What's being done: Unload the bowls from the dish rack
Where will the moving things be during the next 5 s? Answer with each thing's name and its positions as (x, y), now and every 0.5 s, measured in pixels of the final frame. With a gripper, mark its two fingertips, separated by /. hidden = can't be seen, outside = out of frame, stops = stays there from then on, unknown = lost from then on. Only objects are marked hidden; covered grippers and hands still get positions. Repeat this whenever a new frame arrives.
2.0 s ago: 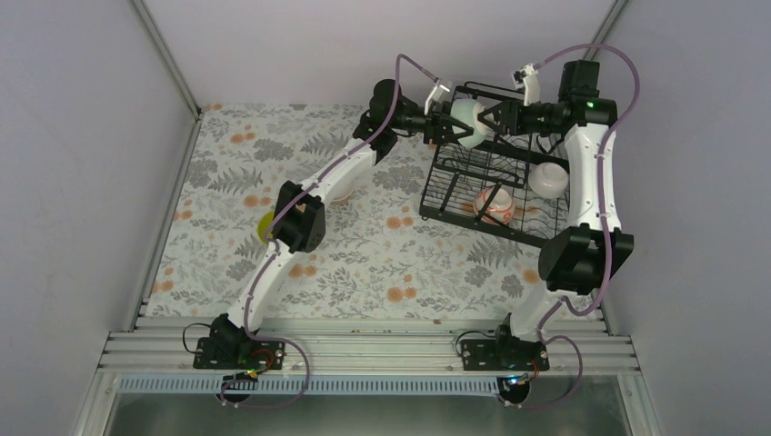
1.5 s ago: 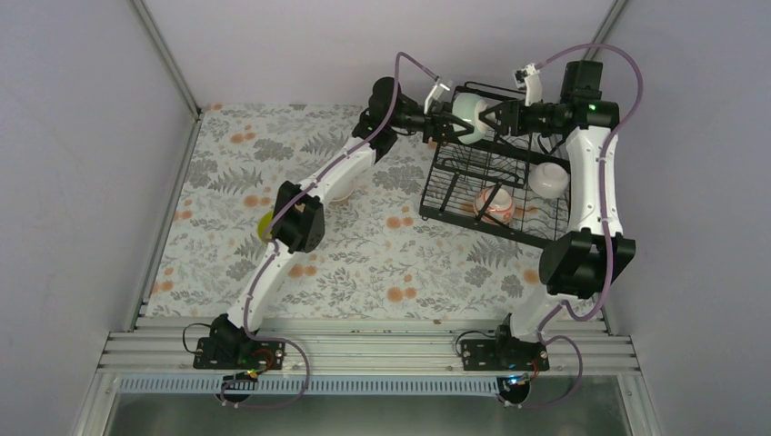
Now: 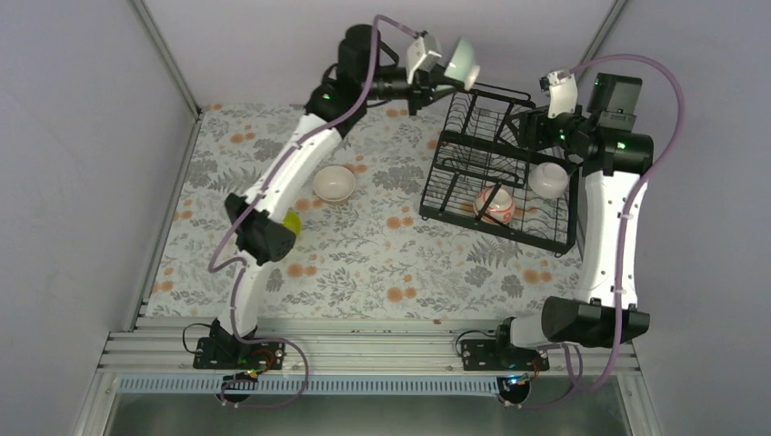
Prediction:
pale green bowl: (461, 64) (387, 70) (321, 107) hidden hidden hidden hidden hidden hidden (335, 179) (335, 179)
robot's left gripper: (462, 83)/(463, 85) (388, 112)/(389, 115) (332, 133)/(334, 136) (335, 170)/(336, 172) (343, 189)/(344, 192) (344, 193)/(345, 195) (346, 195)/(347, 198) (344, 194)/(345, 196) (344, 189)/(347, 198) (347, 175)/(354, 192) (355, 124)/(367, 150)
robot's right gripper: (508, 119)/(534, 113) (506, 119)/(531, 114) (502, 103)/(527, 97) (495, 103)/(520, 98) (492, 112)/(517, 107) (492, 116)/(517, 110) (491, 117)/(516, 111) (491, 119)/(515, 113) (492, 119)/(517, 112) (495, 118)/(520, 112) (529, 127)/(562, 124)

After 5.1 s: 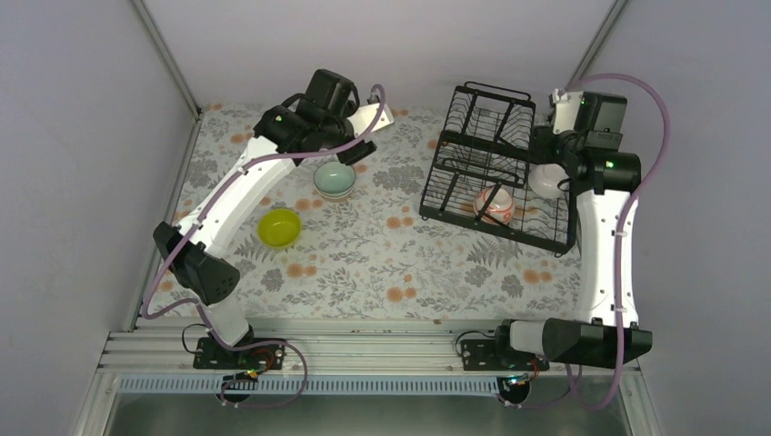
orange patterned bowl: (494, 206) (494, 206) (494, 206) (494, 206) (494, 206) (494, 205) (495, 201) (488, 186) (482, 182) stops
black wire dish rack: (498, 170) (498, 170) (498, 170) (498, 170) (498, 170) (498, 169) (498, 165) (494, 155) (489, 149) stops
robot's left gripper: (363, 122)/(375, 148) (401, 119)/(411, 149) (445, 129)/(451, 160) (448, 144)/(455, 176) (402, 117)/(415, 147) (370, 117)/(385, 145) (366, 116)/(381, 143) (364, 121)/(379, 147) (359, 120)/(374, 147) (357, 115)/(373, 143) (350, 119)/(366, 147)
robot's right gripper: (534, 135)/(566, 133) (549, 175)/(583, 176) (529, 214)/(559, 210) (529, 208)/(540, 205) (526, 199)/(527, 199) (486, 186)/(486, 185) (462, 171)/(462, 171) (446, 151)/(446, 150) (436, 126)/(436, 126) (495, 143)/(501, 140) (521, 187)/(549, 181)

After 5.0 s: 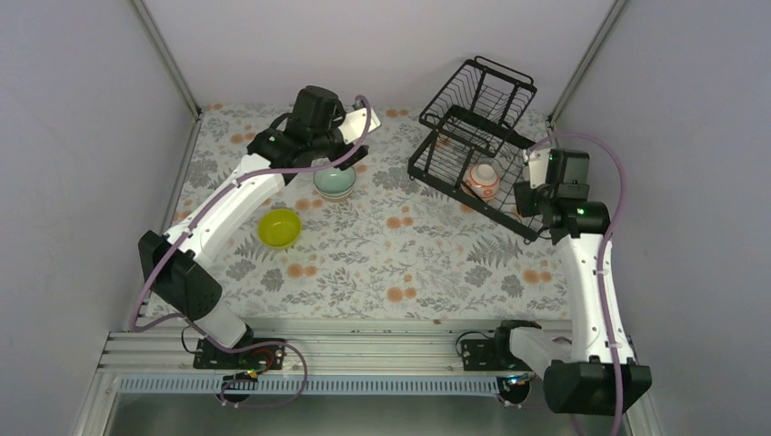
orange patterned bowl: (482, 182) (482, 182) (482, 182) (482, 182) (482, 182) (482, 182) (483, 181) (488, 184) (498, 194) (510, 197) (519, 186)
robot's left gripper: (350, 119)/(367, 147) (354, 136)/(369, 165) (354, 130)/(372, 166) (348, 134)/(366, 169) (342, 130)/(361, 164) (341, 129)/(360, 163) (342, 129)/(361, 163) (343, 130)/(362, 163) (343, 132)/(363, 165) (343, 136)/(363, 168) (358, 144)/(375, 177)
robot's right gripper: (521, 190)/(548, 184) (532, 205)/(553, 194) (521, 193)/(540, 179) (496, 178)/(514, 162) (479, 179)/(497, 161) (475, 179)/(494, 161) (476, 176)/(493, 161) (481, 177)/(493, 166) (498, 190)/(511, 181) (509, 190)/(523, 182) (518, 179)/(532, 171)

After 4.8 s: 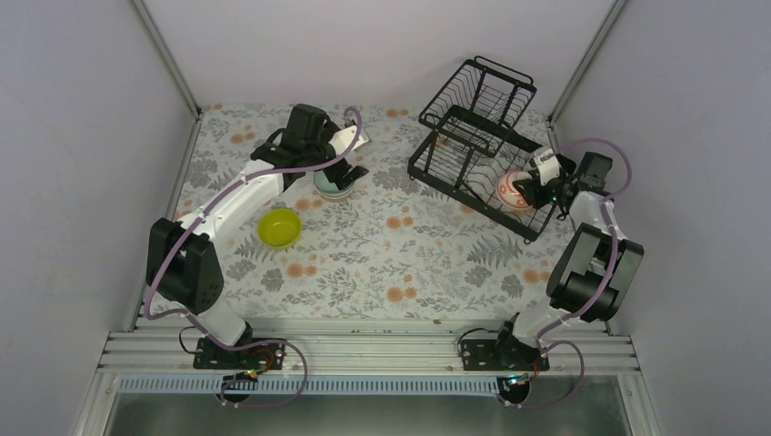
orange patterned bowl: (516, 190) (525, 177) (527, 168) (536, 149) (541, 133) (520, 101) (497, 87) (483, 84) (476, 85) (462, 87) (452, 88)
robot's left gripper: (349, 139)/(367, 172) (378, 133)/(392, 171) (392, 125)/(405, 165) (433, 113)/(442, 156) (449, 111)/(458, 151) (468, 108)/(476, 145) (447, 88)/(457, 118) stops
robot's right gripper: (515, 183)/(528, 175) (526, 170)/(541, 163) (528, 164)/(542, 157) (538, 144)/(555, 136) (544, 128)/(562, 119) (523, 95)/(540, 85) (500, 81)/(516, 70) (487, 76)/(502, 65) (477, 78)/(492, 67) (464, 80)/(478, 69) (454, 83)/(468, 71)

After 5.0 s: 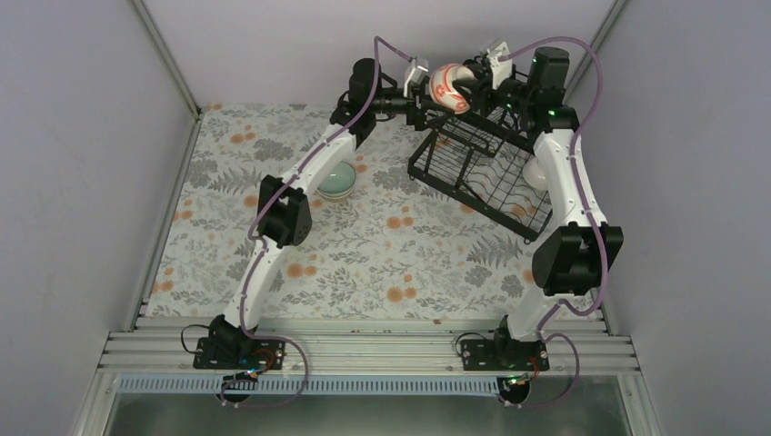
orange patterned bowl: (452, 88) (449, 92) (450, 88) (453, 79) (452, 72) (436, 71) (372, 93) (334, 125) (330, 142) hidden hidden
robot's left gripper: (451, 93)/(453, 114) (448, 97)/(451, 111) (450, 101)/(452, 107) (458, 102)/(459, 104) (461, 100)/(462, 102) (443, 94)/(444, 97) (367, 108)/(369, 111) (339, 160)/(340, 162) (330, 169)/(331, 172) (331, 190)/(332, 192) (337, 188)/(338, 190)
robot's right gripper: (454, 83)/(467, 71) (452, 90)/(465, 78) (454, 95)/(467, 83) (457, 98)/(474, 82) (468, 100)/(496, 76) (494, 92)/(533, 68) (507, 98)/(547, 81) (506, 98)/(547, 80) (503, 105)/(544, 86) (503, 111)/(545, 92) (504, 113)/(547, 94)

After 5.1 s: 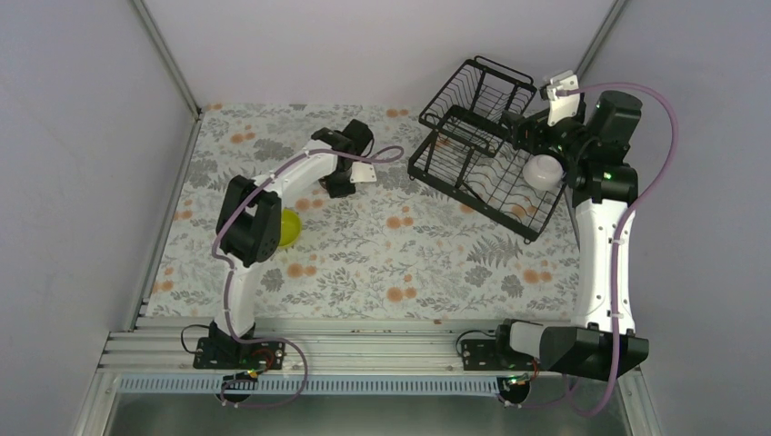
robot's left gripper: (338, 186)/(338, 189) (336, 179)/(338, 188) (339, 161)/(343, 178) (337, 160)/(347, 193) (329, 130)/(343, 165) (330, 148)/(341, 182) (344, 116)/(361, 150) (379, 111)/(401, 146) (380, 113)/(402, 147) (369, 120)/(392, 152) (369, 124)/(391, 155)
robot's right gripper: (504, 113)/(547, 94) (504, 113)/(547, 94) (504, 114)/(546, 95) (514, 115)/(560, 98) (514, 124)/(560, 109) (514, 128)/(559, 114) (525, 132)/(571, 122) (559, 141)/(608, 141) (545, 171)/(582, 170) (529, 188)/(564, 180) (537, 190)/(571, 176)

